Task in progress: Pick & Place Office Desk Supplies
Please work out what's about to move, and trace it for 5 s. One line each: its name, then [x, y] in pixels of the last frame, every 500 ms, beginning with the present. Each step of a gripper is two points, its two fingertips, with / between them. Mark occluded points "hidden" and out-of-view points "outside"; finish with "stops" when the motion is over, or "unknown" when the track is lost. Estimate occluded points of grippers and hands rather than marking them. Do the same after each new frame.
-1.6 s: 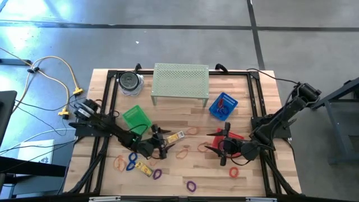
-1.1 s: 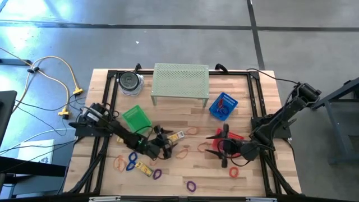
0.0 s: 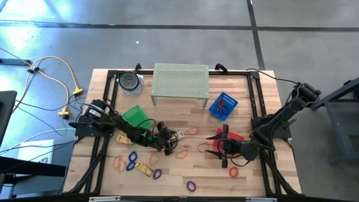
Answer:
robot's left gripper: [174, 134]/[177, 141] [175, 135]/[176, 140] [165, 131]/[166, 136] [139, 120]/[143, 123] [132, 118]/[137, 119] [131, 117]/[136, 118] [131, 116]/[136, 117] [132, 115]/[137, 116] [131, 115]/[137, 117] [134, 116]/[140, 117] [135, 115]/[141, 117]

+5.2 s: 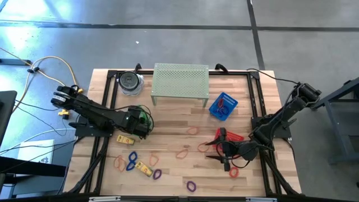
robot's left gripper: [135, 116]/[141, 118] [138, 116]/[145, 122] [141, 139]/[142, 149] [137, 149]/[137, 159] [129, 158]/[128, 168] [126, 159]/[129, 168] [124, 161]/[130, 168] [123, 160]/[129, 167] [126, 160]/[132, 167] [126, 161]/[131, 168] [127, 164]/[129, 166]

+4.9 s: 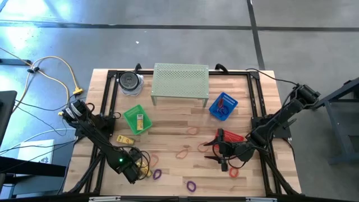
blue hair tie: hidden hidden hidden [163, 150] [176, 146] [182, 140] [183, 140] [183, 141] [183, 143] hidden hidden
robot's left gripper: [127, 163]/[130, 167] [129, 164]/[129, 164] [134, 160]/[134, 160] [155, 149]/[155, 149] [178, 143]/[178, 143] [181, 135]/[181, 135] [182, 135]/[182, 136] [183, 137]/[183, 137] [184, 140]/[184, 145] [183, 145]/[183, 156] [181, 151]/[181, 162]
robot's right gripper: [204, 156]/[204, 146] [205, 160]/[203, 150] [201, 161]/[200, 151] [198, 161]/[197, 151] [192, 151]/[193, 142] [189, 143]/[191, 135] [183, 144]/[184, 136] [184, 142]/[184, 142] [185, 143]/[185, 143] [195, 137]/[195, 137] [218, 116]/[218, 116]

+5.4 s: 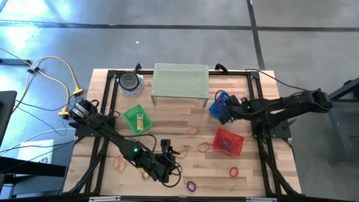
robot's right gripper: [225, 108]/[225, 108] [225, 107]/[226, 106] [218, 110]/[223, 105] [202, 126]/[203, 118] [197, 136]/[196, 129] [195, 138]/[194, 131] [192, 136]/[192, 129] [191, 133]/[192, 126] [193, 130]/[194, 124] [195, 129]/[196, 126] [194, 127]/[194, 127]

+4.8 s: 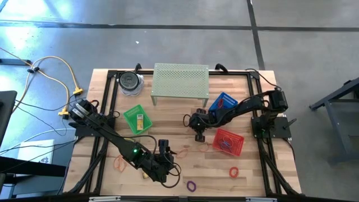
thin orange rubber band: [192, 131] hidden hidden hidden hidden hidden [229, 142] [229, 142] [227, 142] hidden hidden
robot's left gripper: [177, 154]/[176, 166] [176, 154]/[176, 165] [176, 155]/[175, 166] [175, 156]/[175, 167] [175, 156]/[175, 167] [175, 156]/[174, 167] [175, 155]/[175, 166] [175, 155]/[175, 166] [176, 154]/[175, 165] [177, 152]/[176, 163] [177, 141]/[176, 151]
robot's right gripper: [195, 127]/[195, 127] [193, 128]/[193, 128] [196, 134]/[196, 134] [217, 141]/[217, 141] [231, 143]/[231, 143] [234, 138]/[234, 138] [229, 138]/[229, 138] [227, 139]/[227, 138] [224, 138]/[225, 131] [218, 143]/[219, 138] [210, 149]/[210, 143]

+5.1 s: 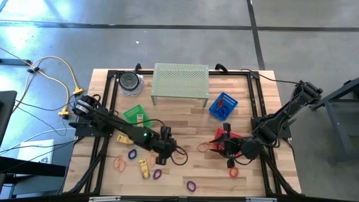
robot's left gripper: [173, 142]/[172, 152] [146, 144]/[145, 154] [129, 134]/[128, 145] [128, 129]/[126, 139] [125, 134]/[124, 143] [123, 134]/[122, 143] [124, 136]/[123, 145] [125, 134]/[124, 143] [125, 135]/[124, 144] [125, 139]/[126, 147] [127, 140]/[129, 145]
robot's right gripper: [209, 148]/[209, 142] [198, 136]/[198, 130] [197, 137]/[194, 131] [191, 145]/[188, 140] [187, 156]/[185, 150] [186, 154]/[185, 147] [182, 153]/[181, 147] [187, 163]/[185, 157] [191, 171]/[188, 165] [194, 176]/[191, 170] [199, 184]/[196, 178]

